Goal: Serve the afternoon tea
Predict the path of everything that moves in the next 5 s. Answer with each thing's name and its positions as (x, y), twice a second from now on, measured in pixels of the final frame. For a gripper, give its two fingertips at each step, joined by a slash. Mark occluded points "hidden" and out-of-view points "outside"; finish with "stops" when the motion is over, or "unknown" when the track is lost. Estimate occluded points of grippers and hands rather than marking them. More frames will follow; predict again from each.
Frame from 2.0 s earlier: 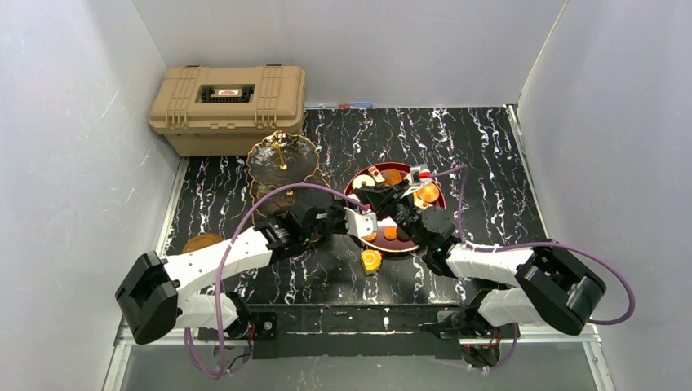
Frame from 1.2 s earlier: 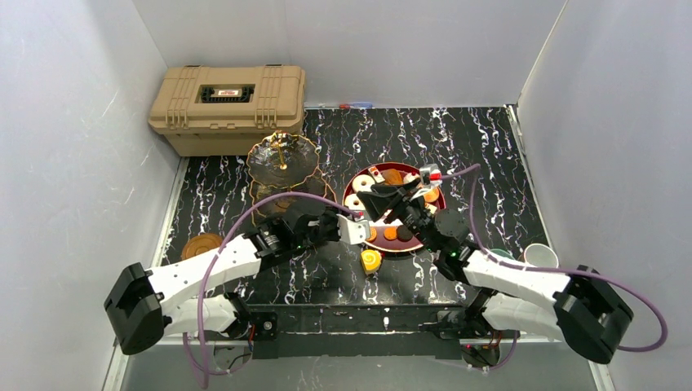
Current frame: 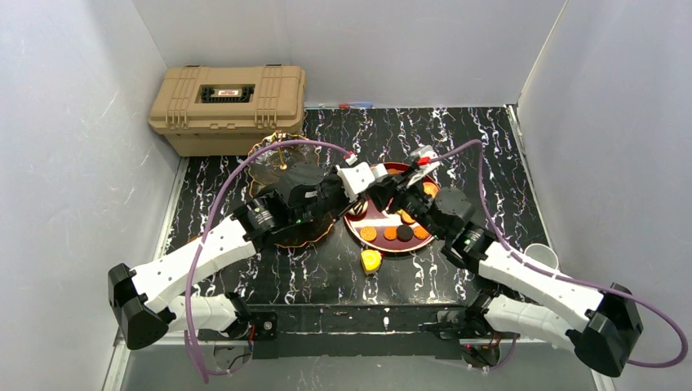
metal tongs with white handle: (367, 191) (369, 186) (377, 178) (372, 178) (369, 177) (362, 174) (362, 172) (366, 175) stops
robot's left gripper: (363, 190)/(366, 196) (357, 182)/(372, 208) (357, 189)/(362, 199) (354, 185)/(357, 190) (357, 190)/(361, 196) (351, 186)/(354, 191) (352, 183)/(355, 188) (353, 185)/(356, 190) (353, 188)/(356, 193) (349, 180)/(361, 200) (333, 171)/(354, 204)
robot's right gripper: (364, 183)/(374, 177) (376, 169)/(376, 168) (375, 167)/(376, 167) (366, 178)/(391, 169) (350, 188)/(370, 175) (340, 180)/(351, 172) (340, 176)/(356, 167) (345, 172)/(362, 162) (343, 170)/(359, 161) (346, 168)/(356, 164) (360, 169)/(372, 164)

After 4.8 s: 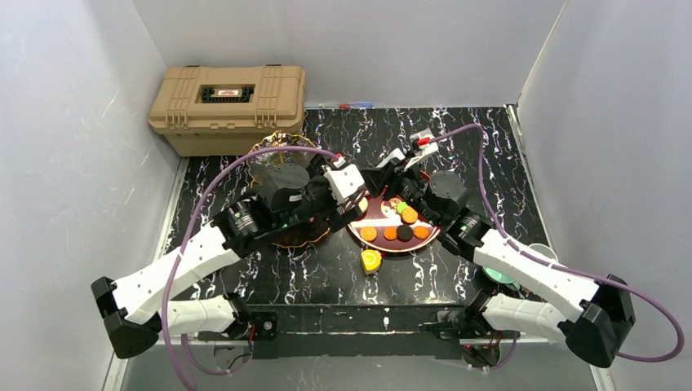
metal tongs with white handle: (372, 176) (363, 185) (366, 191) (369, 197) (376, 202) (369, 179) (341, 173) (339, 171) stops
red iced donut: (357, 204) (358, 205) (361, 210) (363, 214) (370, 219) (355, 198) (325, 189) (315, 188) (311, 190) stops
robot's left gripper: (340, 173)/(360, 207) (296, 142)/(327, 167) (290, 142)/(322, 166) (289, 141)/(321, 164) (290, 140)/(322, 163) (288, 140)/(321, 162) (281, 138)/(315, 160) stops
robot's right gripper: (358, 170)/(369, 166) (352, 173)/(368, 168) (350, 175)/(370, 168) (355, 178)/(370, 173) (368, 181)/(378, 178) (368, 150)/(377, 148) (358, 143)/(364, 145) (354, 144)/(359, 148) (349, 147)/(353, 151) (346, 145)/(352, 150) (349, 140)/(356, 145)

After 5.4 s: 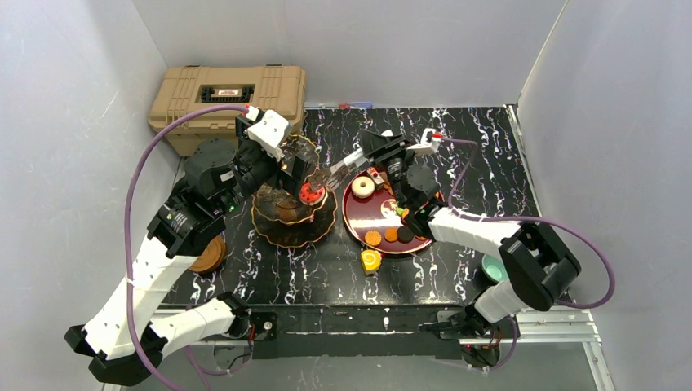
metal tongs with white handle: (342, 170) (374, 169) (393, 174) (392, 178) (383, 177) (374, 174) (373, 177) (372, 180) (381, 189) (381, 200) (385, 203)
white donut: (363, 187) (363, 187) (361, 188) (358, 197) (356, 200) (356, 201) (357, 201) (358, 202) (359, 214) stops
robot's right gripper: (363, 128)/(370, 133) (399, 125)/(406, 131) (418, 146)/(426, 154) (415, 154)/(421, 160) (408, 152)/(415, 158) (388, 142)/(396, 146) (382, 142)/(394, 146) (388, 153)/(398, 158) (401, 161)/(410, 166) (391, 171)/(401, 174) (406, 175)/(416, 181)

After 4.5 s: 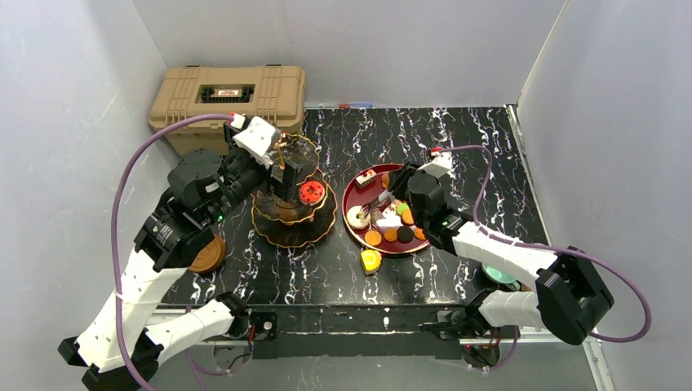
white donut: (358, 217) (359, 217) (353, 217) (351, 215) (357, 212) (362, 209) (359, 207) (354, 207) (347, 206) (347, 202) (344, 207)
robot's right gripper: (392, 172)/(401, 175) (407, 175)/(417, 180) (400, 180)/(407, 186) (396, 180)/(402, 186) (401, 168)/(407, 172) (400, 157)/(409, 159) (408, 170)/(415, 174) (406, 171)/(412, 177) (399, 171)/(404, 176) (401, 166)/(406, 171) (397, 157)/(402, 161)

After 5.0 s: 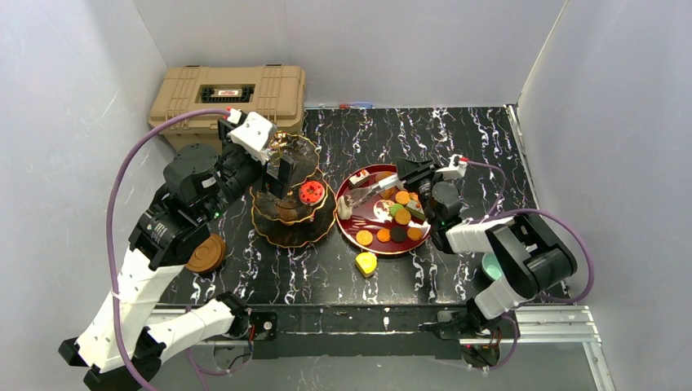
metal tongs with white handle: (370, 193) (373, 193) (375, 194) (374, 197) (370, 202) (369, 201) (368, 197) (362, 193) (329, 204) (287, 220) (271, 224)
white donut: (344, 207) (346, 207) (348, 208) (349, 210) (348, 210) (351, 206) (350, 202) (347, 203) hidden hidden (282, 213)
robot's left gripper: (264, 139)/(299, 161) (264, 139)/(299, 161) (264, 138)/(299, 160) (264, 138)/(299, 160) (263, 137)/(299, 159) (262, 137)/(298, 159) (259, 137)/(296, 159) (241, 144)/(278, 160) (204, 152)/(242, 154) (187, 160)/(223, 154) (186, 161)/(220, 153)
robot's right gripper: (397, 157)/(402, 161) (394, 156)/(399, 160) (396, 164)/(403, 168) (395, 167)/(404, 174) (389, 172)/(395, 178) (387, 173)/(392, 178) (386, 156)/(393, 158) (360, 155)/(369, 150) (291, 205)/(298, 192) (249, 229)/(252, 214) (237, 232)/(237, 219)

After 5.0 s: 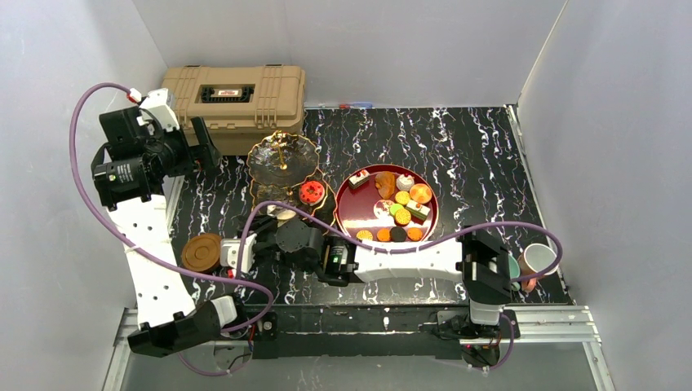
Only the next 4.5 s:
metal tongs with white handle: (270, 224) (270, 223) (278, 218) (280, 219) (285, 217) (292, 289) stops
white donut: (282, 213) (282, 211) (293, 210) (295, 209) (301, 206) (303, 254) stops
robot's left gripper: (186, 161)/(220, 153) (186, 159)/(220, 150) (183, 155)/(218, 146) (181, 152)/(216, 143) (181, 150)/(215, 141) (181, 150)/(215, 140) (190, 155)/(223, 149) (201, 164)/(232, 164) (199, 162)/(232, 162) (197, 157)/(231, 157)
robot's right gripper: (236, 231)/(237, 218) (235, 227)/(237, 214) (235, 228)/(239, 209) (235, 226)/(239, 208) (236, 213)/(238, 207) (251, 207)/(255, 201) (307, 255)/(318, 240) (295, 290)/(300, 272) (290, 312)/(292, 297) (292, 305)/(294, 290)

